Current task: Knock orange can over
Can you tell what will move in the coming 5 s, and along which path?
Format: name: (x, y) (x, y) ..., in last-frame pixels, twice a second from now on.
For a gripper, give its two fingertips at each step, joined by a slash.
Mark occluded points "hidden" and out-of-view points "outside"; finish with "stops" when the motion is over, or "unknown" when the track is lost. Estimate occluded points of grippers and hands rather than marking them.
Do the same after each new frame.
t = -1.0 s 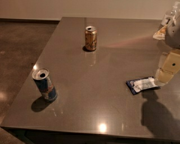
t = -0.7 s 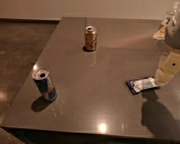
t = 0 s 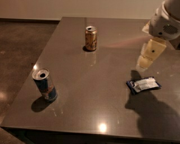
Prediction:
robot gripper: (140, 70)/(139, 63) (125, 61)/(124, 55) (110, 51)/(110, 47) (97, 47)/(98, 43) (88, 43)/(89, 40) (83, 41)/(84, 38) (79, 42)/(80, 39) (77, 42)/(79, 38) (78, 41)/(80, 38) (82, 38)/(84, 36) (85, 34)/(87, 32)

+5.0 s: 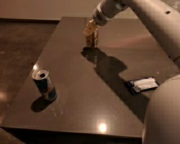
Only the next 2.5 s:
orange can: (92, 36) (98, 35) (106, 39) (108, 44) (106, 47) (105, 49)
robot gripper: (85, 34)/(87, 32) (91, 33)/(92, 30) (99, 37)/(99, 34) (100, 43)/(99, 39) (99, 48)/(98, 43) (98, 51)/(97, 46)

